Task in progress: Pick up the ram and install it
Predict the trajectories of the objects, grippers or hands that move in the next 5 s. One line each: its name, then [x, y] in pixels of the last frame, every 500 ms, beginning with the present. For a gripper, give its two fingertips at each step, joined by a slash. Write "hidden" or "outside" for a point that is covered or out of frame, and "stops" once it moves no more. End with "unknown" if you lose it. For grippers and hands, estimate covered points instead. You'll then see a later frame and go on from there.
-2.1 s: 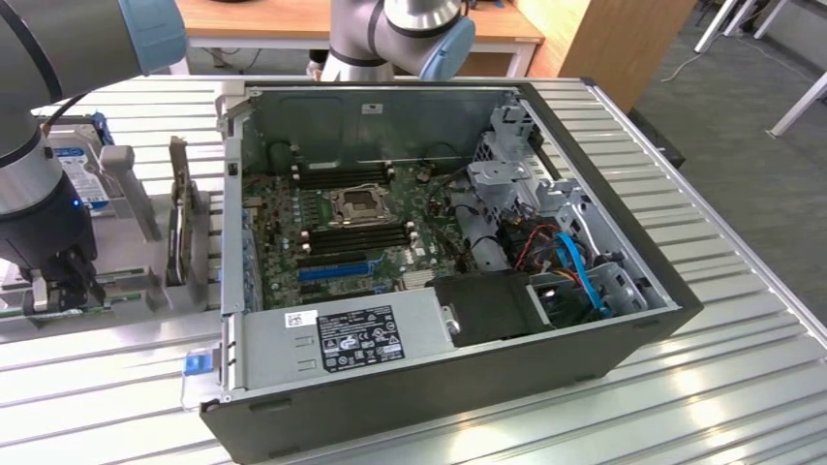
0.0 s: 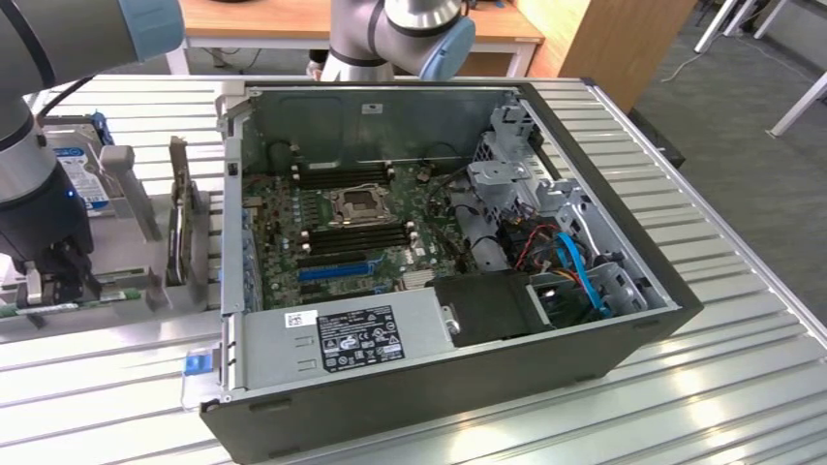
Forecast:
green RAM stick: [65, 306] [63, 303] [62, 299] [59, 295] [57, 291] [54, 285] [52, 280] [49, 274] [45, 267] [41, 261] [37, 254]
black robot gripper: [70, 302]/[71, 297] [69, 299]/[71, 294] [68, 295]/[70, 290] [68, 291]/[69, 286] [68, 287]/[69, 282] [68, 282]/[70, 276] [69, 276]/[71, 271] [69, 270]/[70, 265] [67, 263]/[69, 258] [66, 257]/[67, 252] [63, 250]/[64, 245]

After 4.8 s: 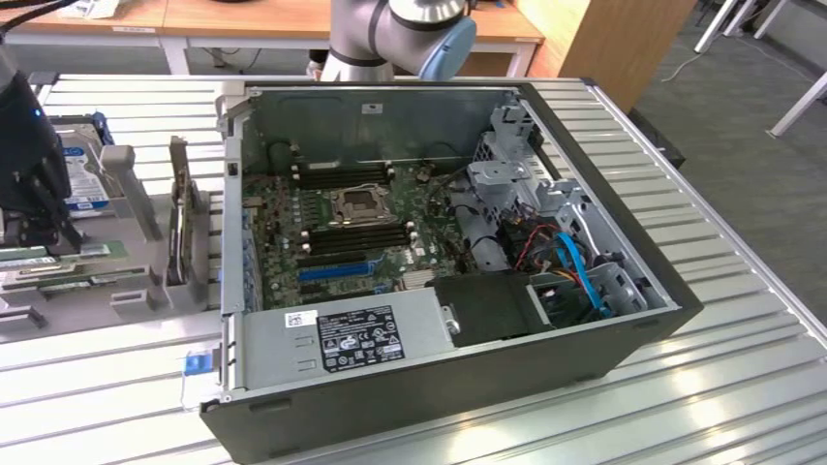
green RAM stick: [39, 257] [35, 249] [31, 242] [27, 234] [22, 226] [18, 217] [14, 209] [9, 202] [5, 194] [1, 186] [0, 178]
black robot gripper: [65, 253]/[66, 248] [59, 245]/[61, 240] [55, 238]/[57, 233] [50, 230]/[52, 225] [46, 222]/[47, 217] [41, 213]/[42, 208] [36, 205]/[38, 200] [31, 197]/[33, 191] [27, 188]/[28, 183] [22, 180]/[23, 174] [17, 173]/[18, 168]

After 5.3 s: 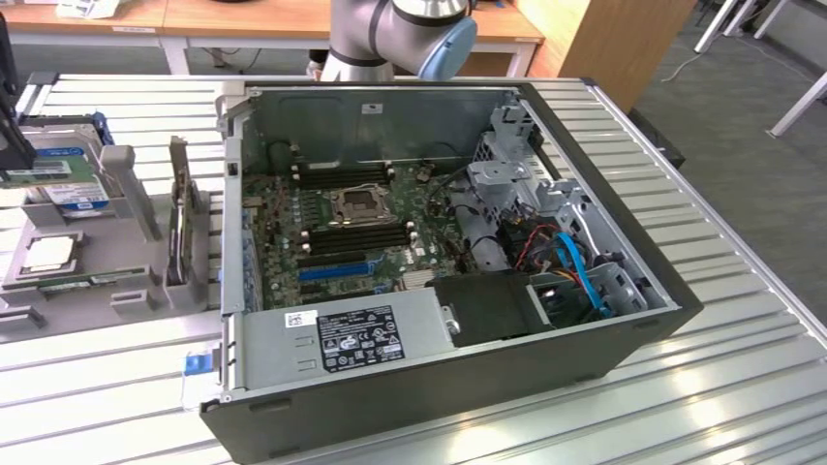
green RAM stick: [0, 173] [0, 173] [2, 173] [6, 172] [10, 172] [17, 172] [27, 171] [37, 171] [48, 170] [59, 169] [69, 168]
black robot gripper: [14, 169]/[15, 164] [14, 169]/[15, 164] [18, 169]/[19, 164] [27, 168]/[28, 163] [36, 167]/[37, 162] [45, 167]/[47, 161] [56, 166]/[57, 161] [66, 165]/[67, 160] [76, 165]/[77, 160] [86, 165]/[87, 160] [98, 165]/[99, 159]

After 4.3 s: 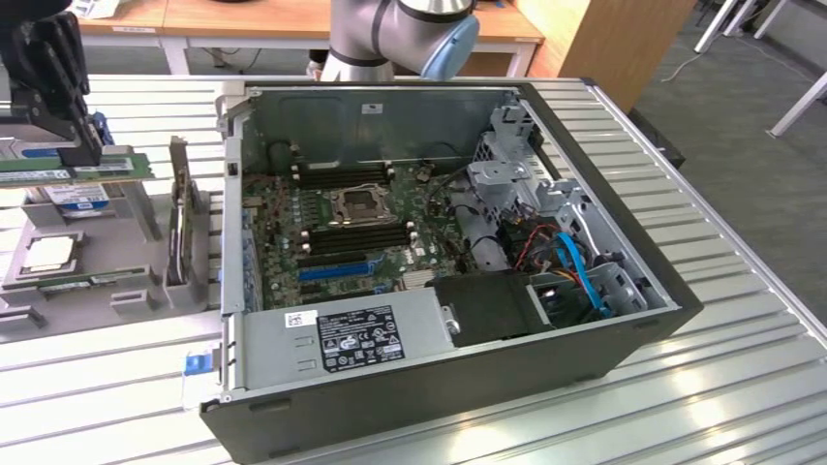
green RAM stick: [54, 169] [65, 169] [76, 168] [86, 168] [95, 167] [105, 167] [114, 167] [123, 167] [131, 166] [140, 165] [149, 165]
black robot gripper: [81, 165]/[83, 160] [93, 165]/[95, 160] [105, 164]/[106, 159] [116, 164]/[117, 159] [125, 163]/[127, 158] [135, 163]/[136, 157] [145, 162]/[146, 157] [154, 161]/[155, 156] [161, 161]/[162, 156] [169, 160]/[171, 155] [178, 160]/[179, 155]

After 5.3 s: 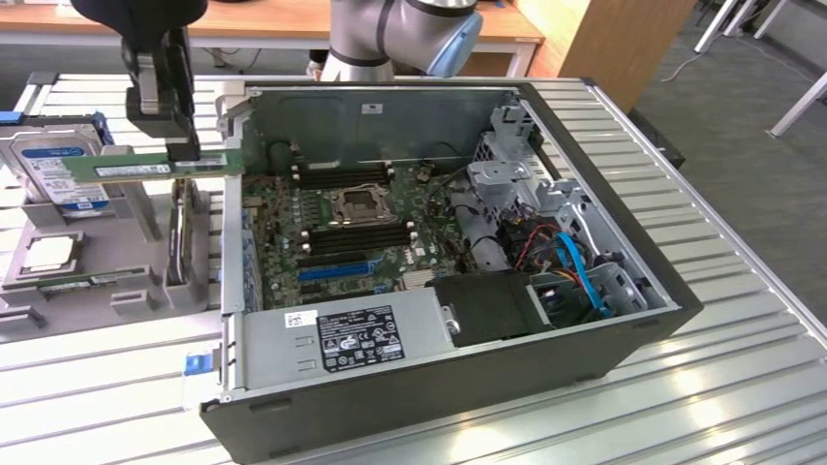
green RAM stick: [155, 165] [164, 165] [173, 164] [183, 164] [193, 163] [204, 162] [215, 162] [226, 161] [238, 161] [249, 161] [260, 160]
black robot gripper: [184, 160]/[185, 155] [193, 159]/[194, 154] [202, 159]/[204, 154] [211, 158]/[213, 153] [221, 158]/[222, 152] [232, 157]/[233, 152] [243, 157]/[245, 152] [255, 156]/[256, 151] [267, 156]/[267, 151] [279, 155]/[279, 150] [289, 155]/[289, 149]

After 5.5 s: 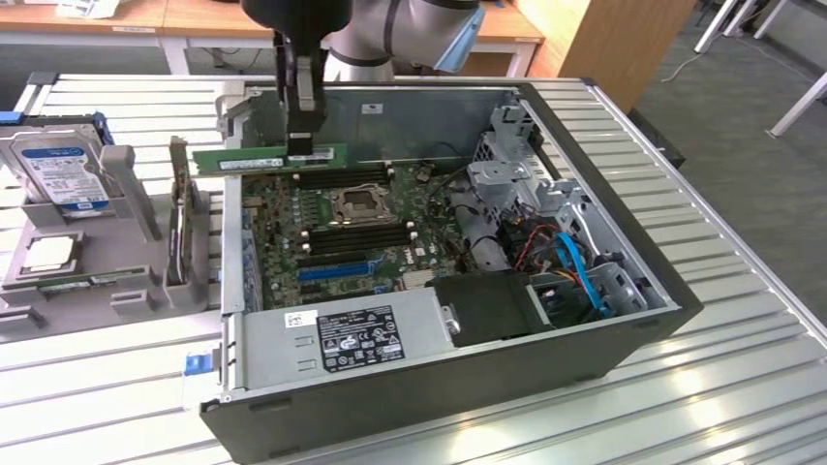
green RAM stick: [271, 159] [281, 158] [290, 158] [299, 158] [309, 157] [319, 157] [328, 157] [338, 156] [346, 156] [354, 156] [358, 155]
black robot gripper: [300, 154]/[300, 149] [309, 153]/[309, 148] [318, 153]/[318, 148] [328, 152]/[328, 147] [338, 152]/[338, 147] [348, 152]/[348, 147] [358, 151]/[358, 146] [367, 151]/[367, 146] [376, 150]/[376, 145] [383, 150]/[383, 145] [388, 150]/[388, 145]

